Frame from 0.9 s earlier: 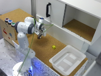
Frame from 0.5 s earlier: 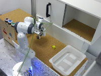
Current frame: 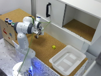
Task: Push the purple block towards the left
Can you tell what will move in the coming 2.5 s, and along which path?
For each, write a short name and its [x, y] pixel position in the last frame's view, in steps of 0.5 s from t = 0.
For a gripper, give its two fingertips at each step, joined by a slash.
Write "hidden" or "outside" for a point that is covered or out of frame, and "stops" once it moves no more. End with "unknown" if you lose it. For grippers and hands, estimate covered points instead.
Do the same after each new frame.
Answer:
gripper: [38, 35]/[38, 35] [38, 35]/[38, 35] [40, 33]/[40, 33] [43, 33]/[40, 30] [47, 34]/[44, 31] [52, 37]/[48, 35]

